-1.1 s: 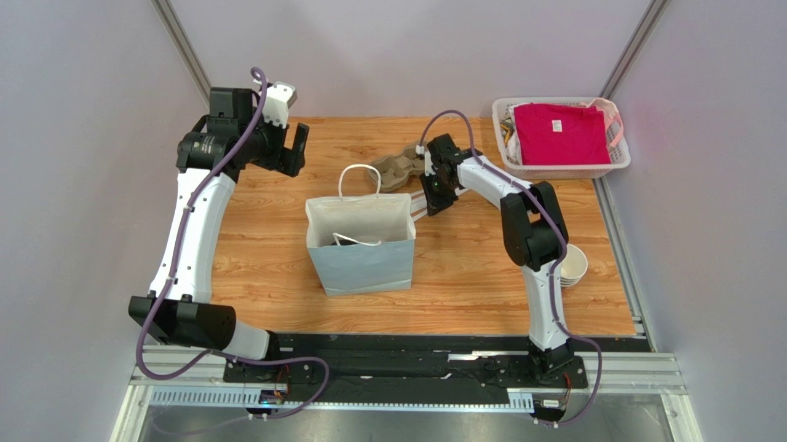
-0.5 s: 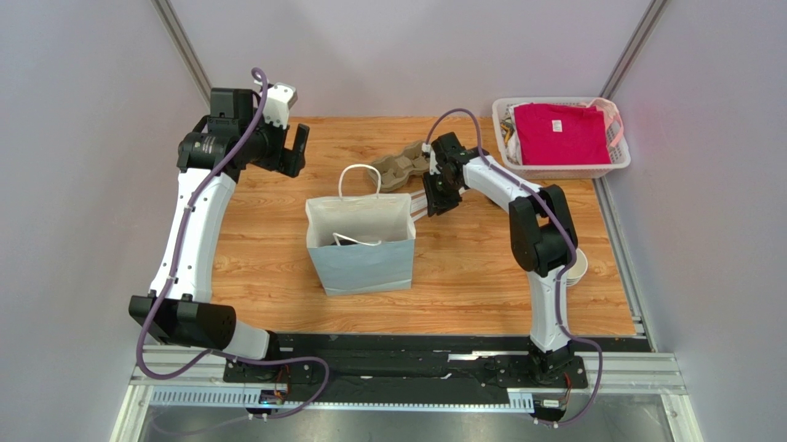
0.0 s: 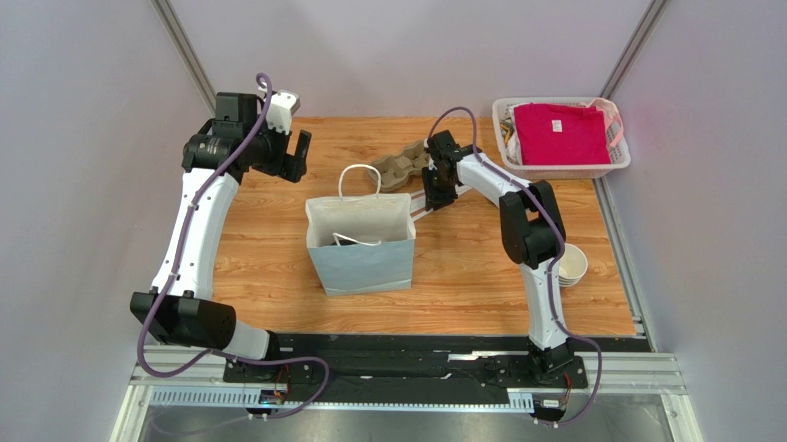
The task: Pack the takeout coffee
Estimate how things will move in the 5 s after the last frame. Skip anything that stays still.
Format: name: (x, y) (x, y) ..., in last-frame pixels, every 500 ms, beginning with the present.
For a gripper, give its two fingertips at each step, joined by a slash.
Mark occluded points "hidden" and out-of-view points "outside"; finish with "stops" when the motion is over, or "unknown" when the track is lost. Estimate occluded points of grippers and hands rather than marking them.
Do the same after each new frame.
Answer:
white paper-wrapped straw: (448, 205) (448, 205) (448, 205) (448, 205) (448, 205) (449, 212) (452, 222) (462, 198) (438, 143) (378, 148) (350, 200)
robot's left gripper: (271, 157)/(305, 170) (273, 158)/(307, 171) (276, 159)/(309, 171) (278, 158)/(310, 170) (279, 154)/(311, 167) (280, 155)/(311, 168) (279, 147)/(311, 160) (275, 137)/(308, 151) (263, 104)/(300, 117) (259, 121)/(297, 132) (259, 135)/(297, 146)
robot's right gripper: (428, 209)/(434, 208) (448, 231)/(452, 230) (443, 211)/(456, 206) (444, 209)/(452, 198) (443, 211)/(448, 200) (445, 212)/(447, 205) (452, 224)/(452, 224) (461, 204)/(461, 204) (450, 127)/(450, 127) (370, 149)/(370, 149) (356, 195)/(356, 195)

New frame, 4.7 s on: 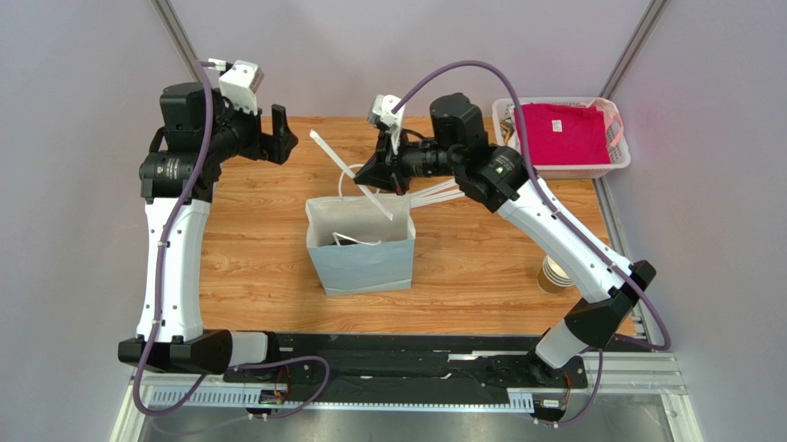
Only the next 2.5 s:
white paper-wrapped straw: (352, 176) (349, 218) hidden hidden hidden hidden
robot's left gripper: (258, 127)/(296, 138) (262, 144)/(298, 155) (282, 163)/(310, 182) (298, 172)/(317, 196) (312, 175)/(330, 200) (303, 140)/(331, 158)
robot's right gripper: (356, 177)/(356, 177) (359, 218)/(360, 213) (362, 210)/(371, 180) (401, 166)/(427, 131) (428, 170)/(457, 144) (485, 151)/(520, 144)

